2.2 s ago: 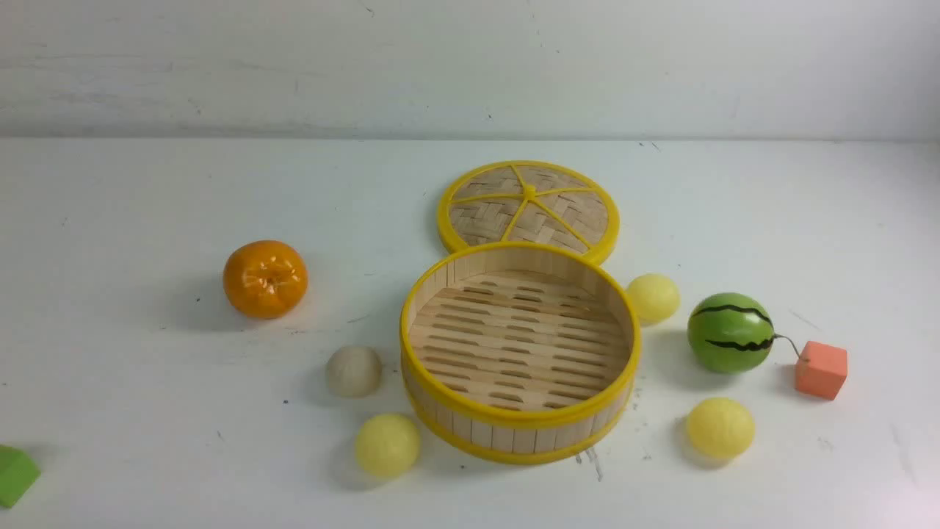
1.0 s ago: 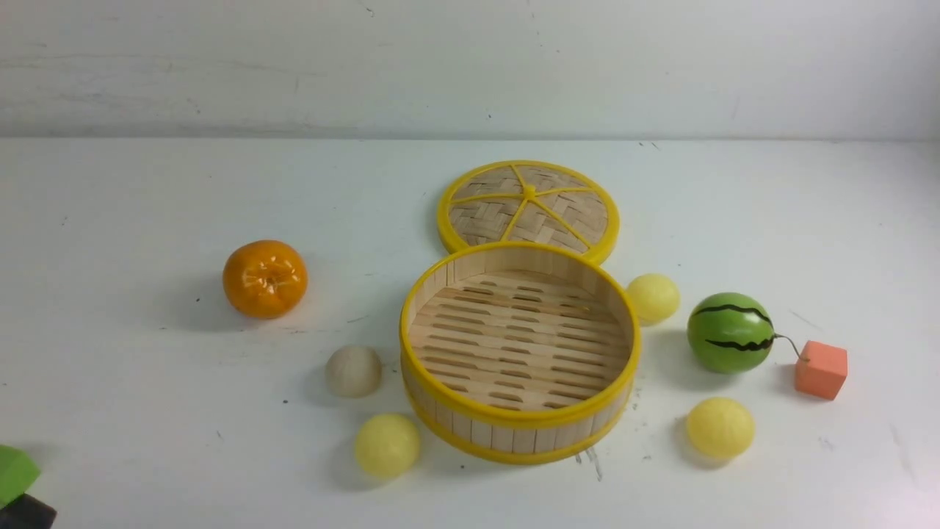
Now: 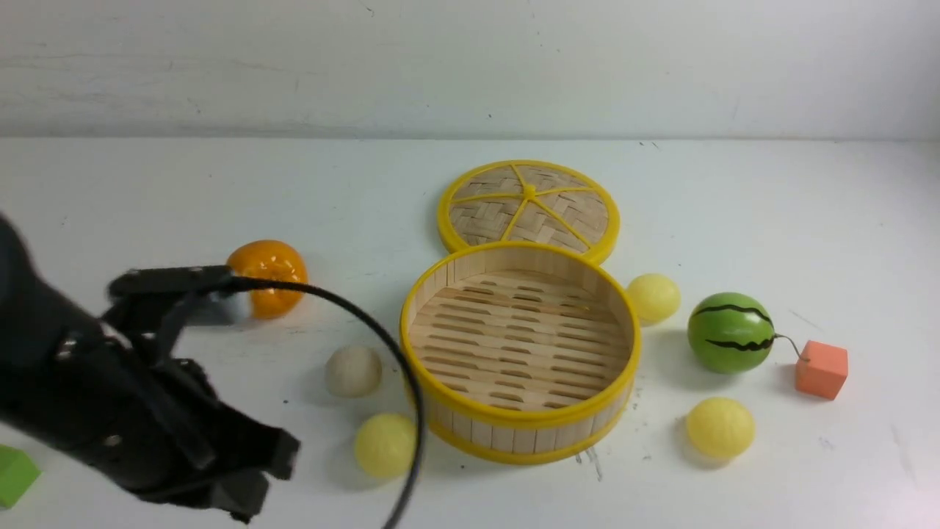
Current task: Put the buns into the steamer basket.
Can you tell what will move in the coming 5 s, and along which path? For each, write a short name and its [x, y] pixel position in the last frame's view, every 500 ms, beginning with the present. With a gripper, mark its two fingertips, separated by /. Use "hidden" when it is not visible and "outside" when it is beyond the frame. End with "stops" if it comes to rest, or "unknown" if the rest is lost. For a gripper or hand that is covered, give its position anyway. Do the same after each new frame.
yellow bun: [386, 445] [386, 445] [386, 445] [386, 445] [385, 448] [363, 442] [457, 287] [446, 304] stops
robot's left gripper: [244, 495]/[245, 495] [376, 434]/[376, 435] [383, 424]/[413, 438] [379, 412]/[409, 427] [371, 420]/[399, 433] [373, 416]/[373, 416] [460, 263]/[460, 263] [428, 268]/[468, 283] [312, 347]/[322, 351] [333, 334]/[357, 341] [348, 349]/[374, 358]

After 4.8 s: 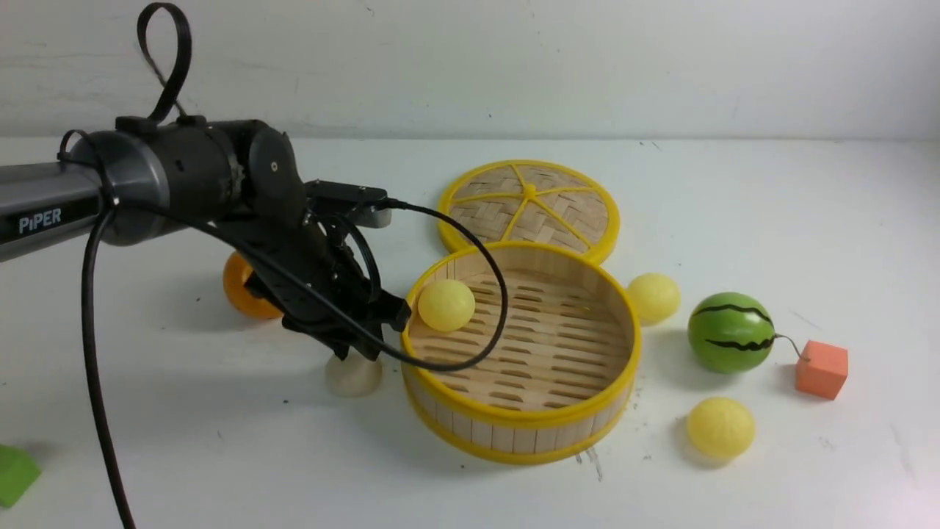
white bun: [354, 372] [351, 369] [351, 375] [355, 377] [355, 376] [354, 375] [348, 335] [452, 352] [495, 366] stops
robot's left gripper: [349, 343]/[376, 351] [346, 343]/[372, 352] [356, 356]/[360, 357] [344, 351]/[371, 361] [341, 339]/[370, 349] [342, 352]/[370, 363] [347, 347]/[347, 348] [495, 320]/[496, 320] [469, 329]/[513, 350] [367, 232]/[367, 232] [143, 468]/[143, 468]

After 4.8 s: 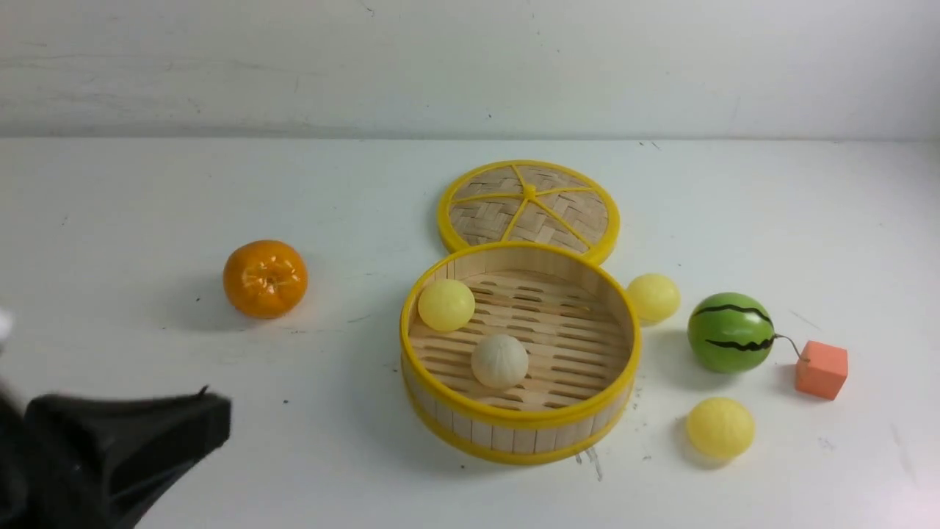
yellow bun: [720, 428] [720, 428] [720, 428] [720, 428] [720, 428] [722, 428] [726, 409] [669, 390] [596, 373] [567, 366] [567, 366]
robot's left gripper: [223, 403]/[223, 403] outside outside outside outside stops
robot's right gripper: outside outside outside [770, 423]/[803, 421] [708, 405]/[738, 403] [704, 417]/[728, 415] [724, 409]/[725, 408] [608, 307]/[611, 307] [565, 354]/[585, 349] [637, 229]/[682, 223] [657, 263]/[684, 264]

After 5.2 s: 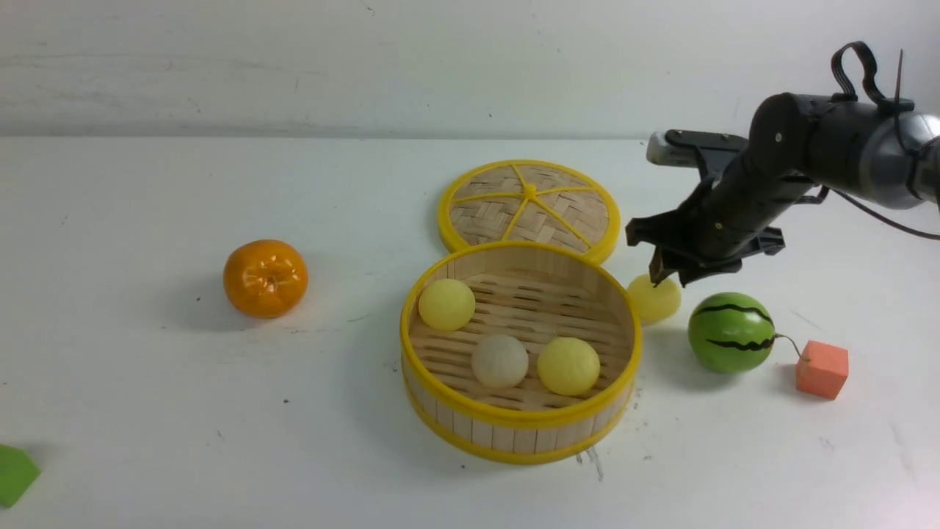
yellow bun: [652, 298] [652, 298] [652, 300] [639, 292] [571, 273] [530, 309] stops
robot's right gripper: [653, 275]/[679, 276] [641, 273]/[667, 273] [645, 282]/[662, 282] [657, 262]/[659, 261] [556, 261]/[558, 260] [512, 283]/[548, 277] [685, 287]/[699, 285] [855, 506]/[855, 506] outside outside outside

